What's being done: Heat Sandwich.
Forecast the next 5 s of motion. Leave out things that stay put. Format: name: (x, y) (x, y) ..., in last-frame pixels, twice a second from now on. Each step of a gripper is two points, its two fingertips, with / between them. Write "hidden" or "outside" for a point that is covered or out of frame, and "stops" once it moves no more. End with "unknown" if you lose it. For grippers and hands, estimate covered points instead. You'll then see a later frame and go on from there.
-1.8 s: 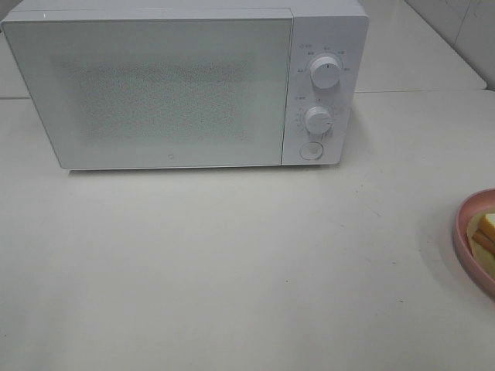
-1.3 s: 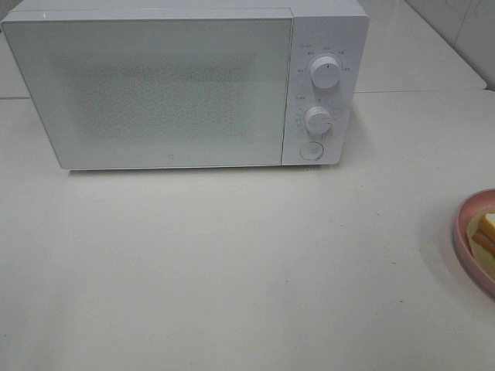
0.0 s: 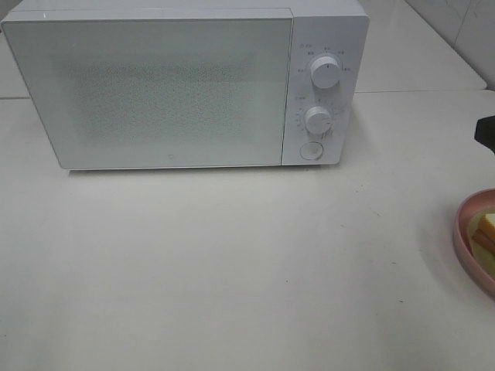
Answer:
black robot gripper: outside outside (382, 97)/(390, 97) (354, 113)/(361, 113) (321, 139)/(328, 139) (319, 150)/(324, 153) (332, 152)/(334, 157) (335, 158)/(335, 163) (330, 165)/(330, 171) (313, 158)/(313, 163) (309, 152)/(309, 157)

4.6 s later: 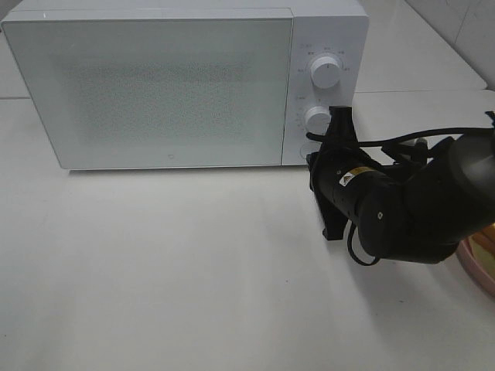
white microwave door: (159, 94) (159, 94) (159, 94) (159, 94) (151, 105) (111, 154) (86, 166) (61, 179) (56, 182) stops
black robot gripper: (309, 155)/(309, 161) (309, 151)/(309, 156) (309, 149)/(309, 154) (309, 148)/(309, 153) (308, 147)/(308, 152) (306, 148)/(306, 153) (306, 148)/(306, 152) (306, 147)/(306, 152) (302, 146)/(302, 151) (316, 160)/(318, 165) (316, 196)/(319, 202)

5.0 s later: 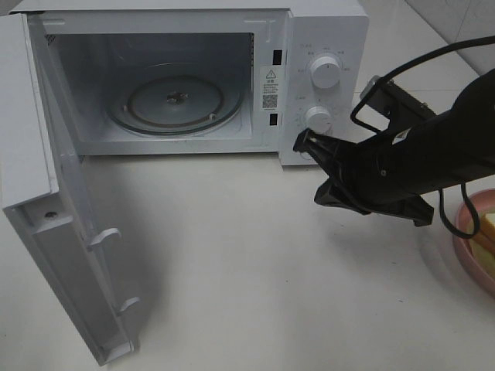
black robot gripper: (316, 196)/(319, 202) (351, 222)/(356, 227) (387, 248)/(392, 253) (398, 265)/(417, 255) (421, 283)/(449, 262) (450, 296)/(481, 273) (448, 295)/(479, 273) (441, 300)/(472, 276) (439, 303)/(471, 277) (442, 303)/(473, 277) (454, 297)/(478, 275)

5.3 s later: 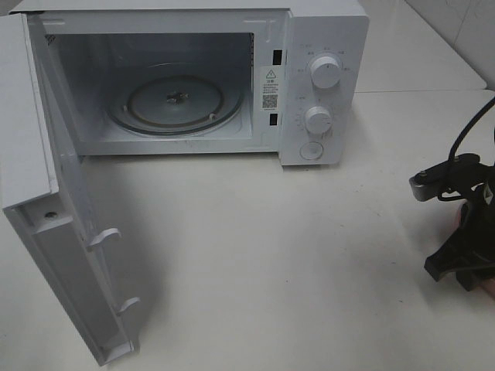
pink plate with sandwich: (490, 242) (490, 242) (490, 242) hidden (485, 198) (466, 187) (414, 205) (376, 214) (337, 223) (317, 228) (311, 213)
black robot gripper: (469, 288)/(483, 274) (479, 285)/(485, 276) (484, 280)/(489, 272) (490, 268)/(493, 261) (481, 261)/(485, 253) (461, 257)/(464, 248) (435, 277)/(436, 267) (416, 275)/(417, 266) (398, 274)/(398, 264) (384, 271)/(384, 262) (377, 252)/(377, 243)

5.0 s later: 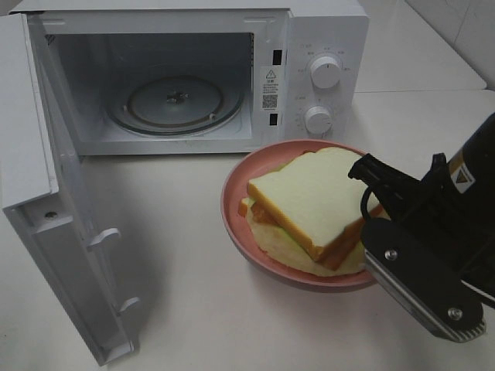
pink plate with sandwich: (311, 213) (274, 178) (220, 155) (193, 141) (169, 130) (155, 122) (146, 108) (147, 94) (155, 87) (162, 93) (167, 98)
black robot gripper: (377, 252)/(377, 243) (336, 213)/(337, 204) (277, 188)/(278, 179) (246, 172)/(247, 163) (220, 159)/(221, 151) (202, 148)/(203, 140) (190, 132)/(190, 125) (188, 119)/(189, 112) (193, 113)/(194, 105) (196, 119)/(196, 111) (196, 126)/(196, 113)

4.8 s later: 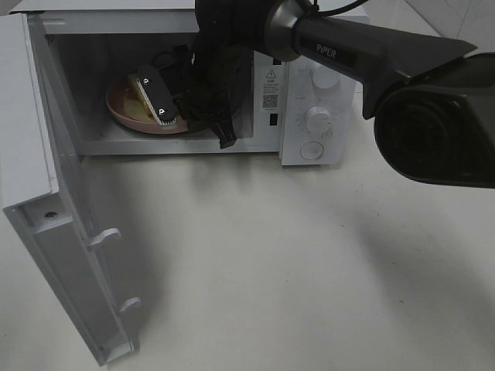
black robot gripper: (196, 124)/(196, 115) (195, 131)/(196, 110) (202, 137)/(203, 111) (218, 138)/(219, 111) (240, 155)/(241, 125) (266, 167)/(272, 137) (305, 185)/(316, 155) (373, 211)/(391, 180) (481, 230)/(493, 216) outside outside

